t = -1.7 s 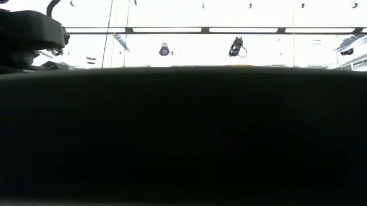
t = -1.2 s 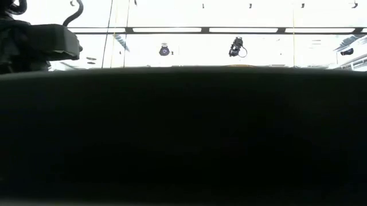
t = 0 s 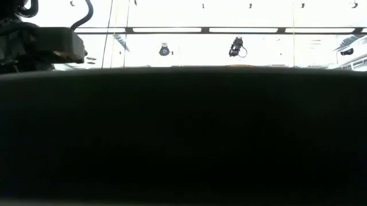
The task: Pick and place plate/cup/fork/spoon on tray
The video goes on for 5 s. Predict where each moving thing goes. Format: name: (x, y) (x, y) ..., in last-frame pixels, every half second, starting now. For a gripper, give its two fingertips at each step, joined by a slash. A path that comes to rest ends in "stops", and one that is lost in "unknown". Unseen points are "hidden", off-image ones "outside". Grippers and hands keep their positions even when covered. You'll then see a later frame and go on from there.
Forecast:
left gripper: (34, 126)/(41, 125) (41, 102)/(48, 101) (45, 88)/(52, 87) (46, 88)/(53, 87) (47, 88)/(54, 87) (48, 88)/(55, 87) (48, 88)/(55, 87) (41, 80)/(49, 78) (38, 57)/(47, 56) (41, 35)/(49, 38) outside

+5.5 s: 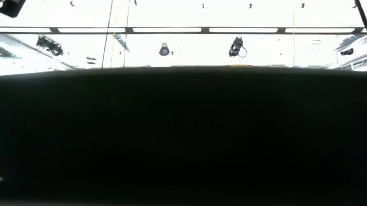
dark green deep plate: (195, 134) (195, 134) (195, 134) (195, 134) (195, 134) (195, 134) (195, 134) (195, 134) (195, 134) (190, 133) (175, 130)
wooden-handled utensil: hidden (28, 27) (20, 25) (12, 22) (8, 19) (7, 20) (5, 20) hidden (18, 9) hidden hidden

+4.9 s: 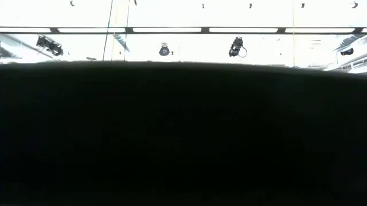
right gripper: outside outside outside (117, 37)/(124, 47) (116, 37)/(123, 48) (114, 28)/(121, 41) (113, 22)/(120, 36) (111, 17)/(118, 32) (110, 15)/(117, 30) (108, 12)/(115, 27) (107, 11)/(114, 26)

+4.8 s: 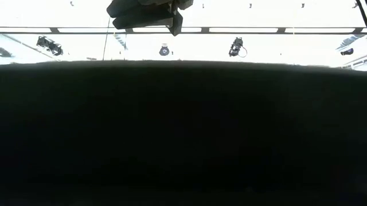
left gripper: outside outside outside outside (29, 129)/(37, 128) (45, 133)/(53, 132) (58, 136)/(67, 136) (70, 139)/(79, 138) (77, 140)/(86, 140) (77, 140)/(86, 140) (71, 140)/(81, 140)
right gripper: (107, 11)/(114, 26) (107, 11)/(114, 26) (106, 11)/(113, 25) (104, 3)/(110, 17) (105, 0)/(113, 9) (107, 0)/(114, 3) outside outside outside outside outside

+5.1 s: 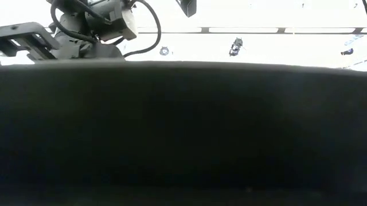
left gripper: (69, 140)/(80, 140) (63, 140)/(75, 140) (60, 142)/(72, 142) (63, 142)/(73, 142) (65, 143)/(74, 143) (65, 134)/(73, 134) (67, 98)/(74, 97) (72, 56)/(76, 54) outside outside outside

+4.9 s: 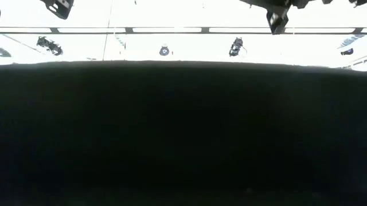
dark green deep plate: (180, 128) (180, 128) (180, 128) (180, 128) (180, 128) (180, 128) (180, 128) (180, 128) (173, 127) (151, 127) (149, 127)
left gripper: outside outside (75, 16)/(75, 21) (76, 25)/(76, 29) (69, 34)/(68, 39) (68, 29)/(67, 33) (70, 27)/(69, 32) (72, 29)/(72, 33) stops
right gripper: (238, 0)/(241, 1) (258, 15)/(259, 18) (278, 30)/(278, 35) (279, 39)/(278, 44) (283, 38)/(282, 43) (290, 25)/(288, 36) (319, 53)/(324, 62) (349, 111)/(366, 114) (335, 104)/(355, 108) (306, 105)/(317, 110) (300, 108)/(310, 113)

